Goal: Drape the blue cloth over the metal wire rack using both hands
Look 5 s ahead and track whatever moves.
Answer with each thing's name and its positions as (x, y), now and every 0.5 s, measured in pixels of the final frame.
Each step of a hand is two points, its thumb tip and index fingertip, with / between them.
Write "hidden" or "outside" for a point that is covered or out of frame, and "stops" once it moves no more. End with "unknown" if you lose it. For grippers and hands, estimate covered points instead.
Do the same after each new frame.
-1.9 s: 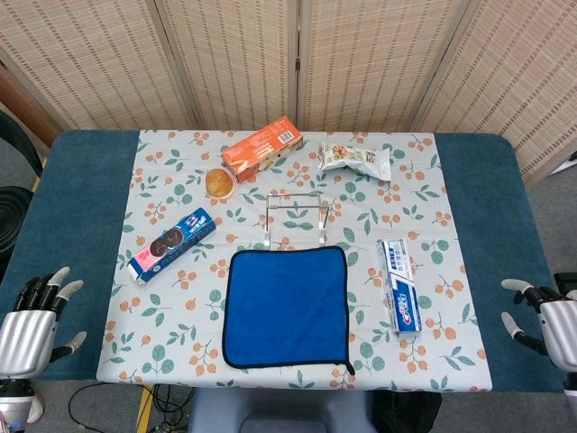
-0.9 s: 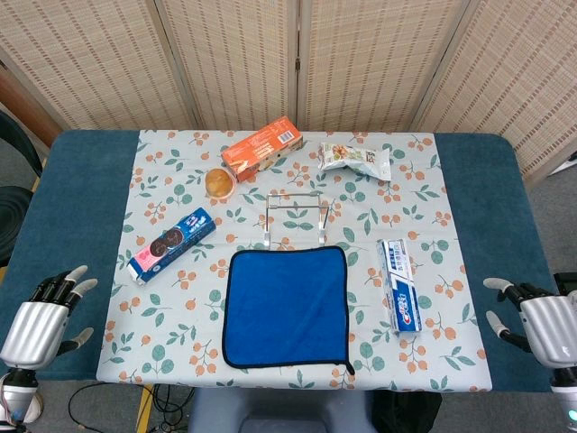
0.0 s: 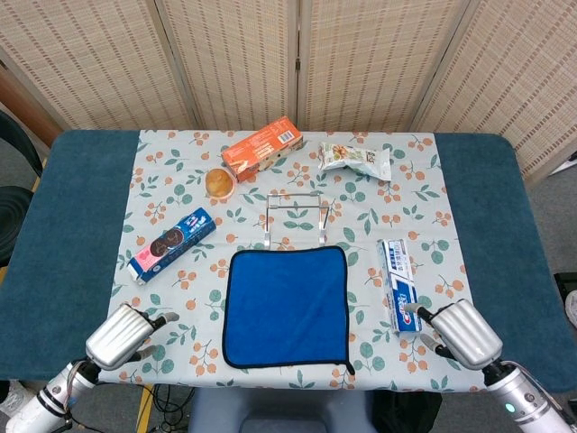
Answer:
left hand: (155, 348)/(178, 317) (185, 364)/(209, 338) (206, 367)/(229, 345) (219, 366)/(241, 348) (227, 366)/(245, 349) (233, 363)/(246, 350) (234, 359)/(243, 351) (233, 359)/(240, 352) stops
right hand: (422, 336)/(405, 308) (411, 347)/(393, 320) (396, 356)/(378, 329) (383, 357)/(363, 333) (386, 354)/(367, 329) (385, 351)/(367, 327) (382, 349)/(364, 326) (381, 349)/(363, 327) (371, 357)/(351, 335) (356, 362)/(336, 344) (345, 359)/(327, 342)

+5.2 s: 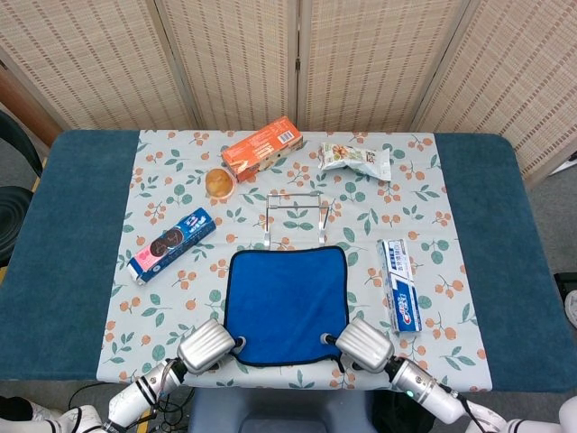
blue cloth with grey back: (287, 307) (286, 305) (287, 296) (290, 275) (296, 253) (304, 233) (301, 220) (291, 211) (292, 207) stops
left hand: (232, 355)/(236, 351) (229, 352)/(235, 348) (237, 329)/(243, 324) (246, 284)/(253, 278) (250, 242)/(256, 236) (263, 214)/(267, 207) (252, 189)/(254, 182) (232, 173)/(235, 167) (231, 170)/(234, 164) stops
right hand: (341, 357)/(324, 341) (336, 347)/(326, 338) (338, 322)/(331, 316) (353, 275)/(345, 268) (358, 235)/(352, 227) (365, 209)/(361, 201) (356, 196)/(352, 188) (346, 187)/(343, 179) (348, 177)/(344, 170) (344, 171)/(342, 163) (344, 173)/(337, 155)

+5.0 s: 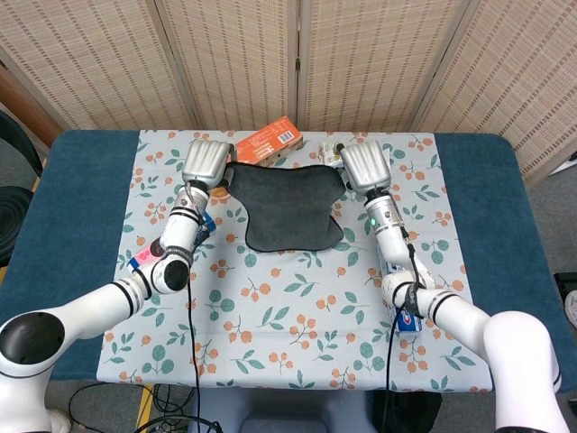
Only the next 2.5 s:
blue cloth with grey back: (289, 205) (291, 219) stops
left hand: (231, 170)/(234, 161) (225, 183)/(226, 135) (197, 188)/(197, 140) (148, 220)/(150, 172) (104, 268)/(103, 220) (84, 308)/(79, 260)
right hand: (343, 173)/(337, 157) (351, 172)/(339, 128) (368, 179)/(358, 146) (408, 222)/(399, 194) (452, 274)/(446, 247) (477, 304)/(472, 275)

